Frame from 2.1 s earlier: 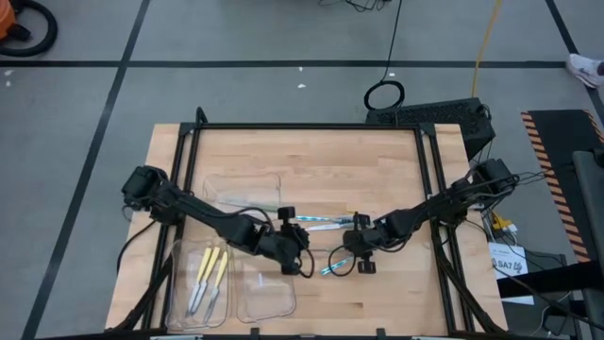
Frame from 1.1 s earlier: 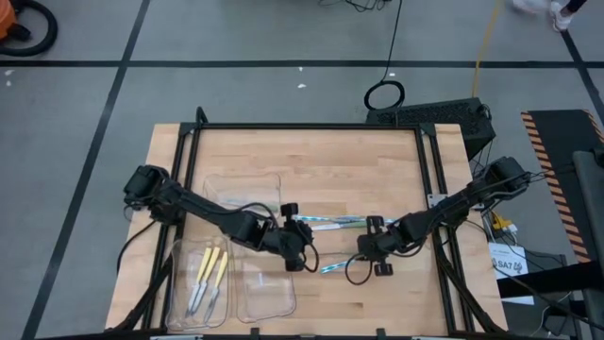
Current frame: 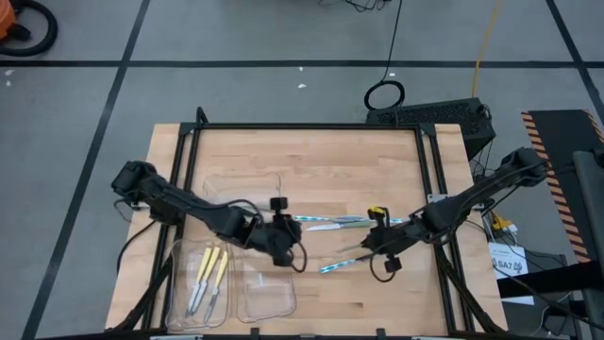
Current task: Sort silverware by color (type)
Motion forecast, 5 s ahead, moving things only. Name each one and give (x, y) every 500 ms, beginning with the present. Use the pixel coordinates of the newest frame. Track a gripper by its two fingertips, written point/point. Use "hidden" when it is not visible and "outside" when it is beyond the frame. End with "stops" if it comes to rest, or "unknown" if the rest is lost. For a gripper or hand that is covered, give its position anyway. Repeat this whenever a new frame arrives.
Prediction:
green-handled knife: (343, 249) (333, 242) (331, 230) (332, 222) (333, 225) (338, 228) (338, 229) (344, 231) stops
robot's left gripper: (303, 224)/(303, 231) (274, 216)/(276, 223) (274, 263)/(274, 270) (285, 268)/(287, 275) (311, 215)/(315, 227) (314, 231)/(316, 243) (315, 233)/(316, 244) (318, 230)/(319, 242) (320, 232)/(321, 243) (319, 231)/(320, 242) (320, 237)/(320, 248)
robot's right gripper: (361, 245)/(361, 244) (352, 235)/(352, 234) (348, 224)/(348, 224) (344, 220)/(344, 219) (354, 226)/(354, 226) (352, 232)/(352, 232) (350, 233)/(349, 224) (354, 240)/(353, 230) (358, 236)/(358, 231) (361, 236)/(361, 235) (363, 237)/(363, 237)

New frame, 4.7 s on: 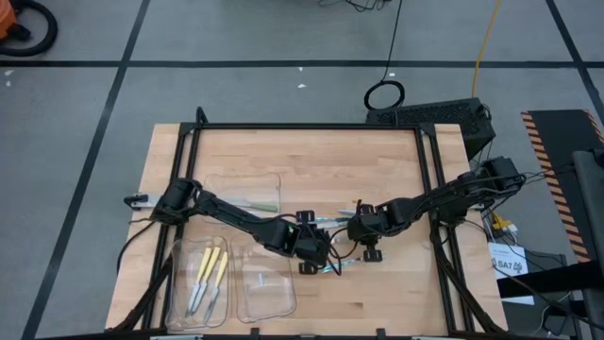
robot's left gripper: (319, 235)/(319, 246) (319, 237)/(320, 249) (320, 238)/(320, 249) (321, 238)/(321, 249) (321, 238)/(321, 249) (322, 231)/(322, 242) (322, 229)/(322, 239) (323, 227)/(323, 237) (321, 227)/(321, 233) stops
robot's right gripper: (363, 238)/(363, 238) (363, 234)/(363, 234) (363, 235)/(362, 225) (365, 235)/(365, 228) (366, 232)/(365, 231) (366, 231)/(366, 230) (366, 231)/(366, 230) (366, 232)/(366, 231) (366, 232)/(366, 231) (366, 232)/(366, 230) (365, 230)/(364, 225)

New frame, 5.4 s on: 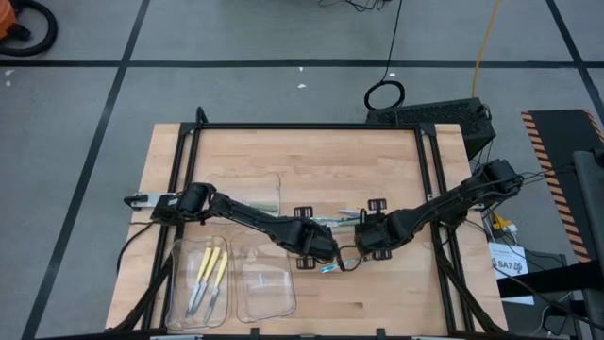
green-handled knife: (338, 230) (337, 228) (329, 232) (326, 238) (328, 240) (329, 240) (330, 240) (340, 217) (351, 194) (356, 191) (360, 188)
robot's left gripper: (311, 234)/(311, 234) (299, 232)/(299, 232) (301, 238)/(301, 238) (301, 240)/(301, 240) (302, 242)/(302, 242) (305, 241)/(305, 241) (306, 238)/(306, 240) (297, 232)/(302, 245) (281, 279)/(285, 294) (276, 299)/(278, 315) (273, 304)/(273, 319)
robot's right gripper: (370, 229)/(369, 222) (381, 227)/(381, 221) (361, 234)/(361, 226) (354, 244)/(354, 230) (353, 243)/(354, 228) (348, 242)/(348, 234) (347, 237)/(347, 235) (360, 220)/(360, 218) (370, 198)/(371, 196) (375, 194)/(376, 193) (377, 189)/(378, 187)

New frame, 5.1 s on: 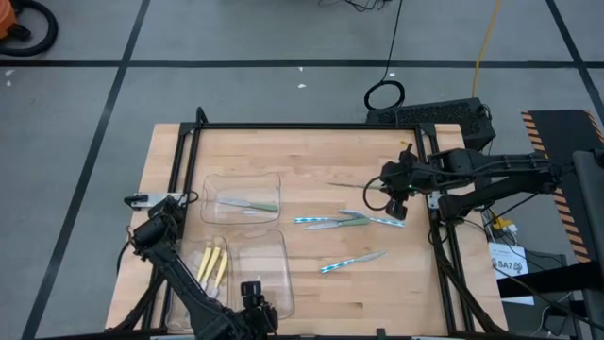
green-handled knife: (361, 187) (369, 195) (352, 202) (335, 209) (318, 216) (277, 195) (285, 187) (298, 185) (302, 192) (290, 191) (278, 191)
robot's left gripper: (271, 305)/(272, 321) (270, 313)/(272, 330) (264, 316)/(266, 332) (252, 311)/(253, 320) (259, 309)/(260, 318) (274, 287)/(274, 295) (281, 251)/(283, 259) (286, 237)/(291, 243) (317, 280)/(319, 289) (321, 267)/(321, 275) (284, 252)/(285, 262)
robot's right gripper: (380, 189)/(381, 187) (386, 197)/(386, 196) (383, 198)/(384, 197) (379, 206)/(379, 205) (349, 214)/(349, 212) (304, 195)/(304, 193) (306, 187)/(306, 185) (320, 183)/(320, 181) (324, 186)/(324, 185) (329, 195)/(329, 193) (324, 195)/(324, 193)

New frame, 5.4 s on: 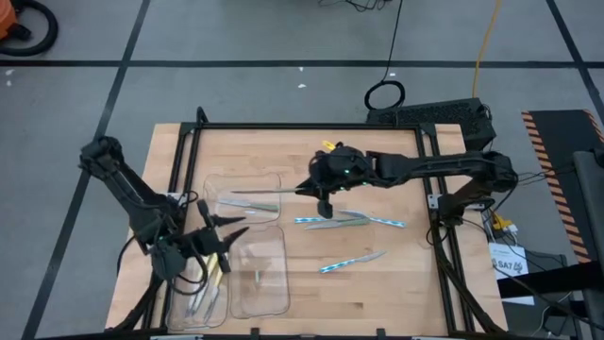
green-handled knife: (268, 191) (264, 187) (261, 186) (260, 188) (259, 190) (256, 194) (252, 200) (247, 206) stops
robot's left gripper: (247, 219)/(250, 228) (245, 213)/(248, 221) (228, 208)/(231, 217) (229, 210)/(232, 218) (229, 211)/(233, 219) (230, 212)/(233, 220) (231, 213)/(234, 222) (231, 215)/(235, 224) (235, 215)/(238, 223) (238, 219)/(241, 228) (238, 220)/(241, 228)
robot's right gripper: (297, 191)/(297, 189) (286, 184)/(286, 183) (276, 184)/(276, 182) (275, 185)/(276, 183) (271, 184)/(272, 181) (268, 189)/(269, 186) (270, 201)/(271, 190) (343, 237)/(340, 225) (350, 237)/(349, 226) (352, 225)/(353, 213) (353, 230)/(353, 220)

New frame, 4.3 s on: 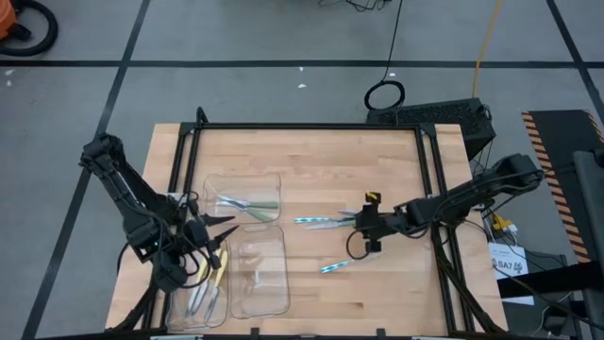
green-handled knife: (338, 224) (337, 225) (336, 225) (337, 227) (341, 232) (342, 239) (335, 242) (327, 245) (315, 242) (292, 214) (268, 194)
robot's left gripper: (237, 218)/(240, 226) (238, 220)/(241, 228) (238, 220)/(241, 228) (240, 215)/(243, 224) (244, 213)/(247, 221) (246, 210)/(249, 218) (248, 212)/(252, 220) (253, 216)/(256, 224) (251, 213)/(253, 222) (225, 189)/(228, 197) (216, 194)/(219, 202)
robot's right gripper: (352, 226)/(352, 216) (352, 224)/(353, 213) (356, 227)/(356, 222) (358, 231)/(358, 227) (358, 233)/(358, 229) (360, 239)/(359, 235) (353, 241)/(352, 237) (347, 243)/(346, 239) (335, 240)/(333, 236) (309, 211)/(308, 206) (274, 196)/(273, 191)

